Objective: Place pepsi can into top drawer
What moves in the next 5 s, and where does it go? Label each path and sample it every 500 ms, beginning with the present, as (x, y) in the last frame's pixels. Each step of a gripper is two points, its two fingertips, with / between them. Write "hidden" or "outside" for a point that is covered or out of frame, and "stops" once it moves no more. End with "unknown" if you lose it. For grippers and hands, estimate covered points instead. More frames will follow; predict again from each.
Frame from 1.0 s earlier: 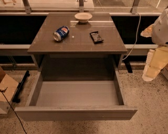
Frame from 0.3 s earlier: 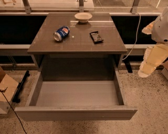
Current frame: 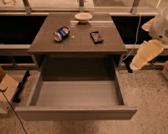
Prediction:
robot gripper: (134, 68)/(142, 27) (116, 57)/(129, 22) (102, 49)/(115, 19) (93, 45)/(105, 18) (88, 43)/(100, 18) (82, 42)/(96, 18) (76, 41)/(91, 19) (70, 41)/(84, 20) (64, 40)/(77, 21) (62, 39)/(74, 22) (58, 39)/(69, 24)

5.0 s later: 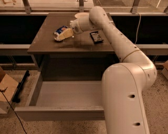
blue Pepsi can: (61, 33) (61, 33) (62, 33) (62, 33) (64, 32) (67, 30) (71, 29) (75, 42) (79, 56) (80, 72) (81, 83)
robot gripper: (58, 39)/(69, 24) (56, 38)/(67, 25) (56, 37)/(64, 26) (55, 35)/(61, 27) (58, 34)/(63, 27) (61, 33)/(66, 25) (65, 32)/(70, 24) (68, 47)/(73, 36) (72, 61)/(77, 49) (73, 77)/(78, 66) (74, 86)/(79, 77)

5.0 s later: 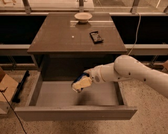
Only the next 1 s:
blue Pepsi can: (81, 83) (82, 86) (85, 88)
robot gripper: (74, 86)/(79, 77) (76, 89)/(81, 81) (78, 90)/(83, 82)

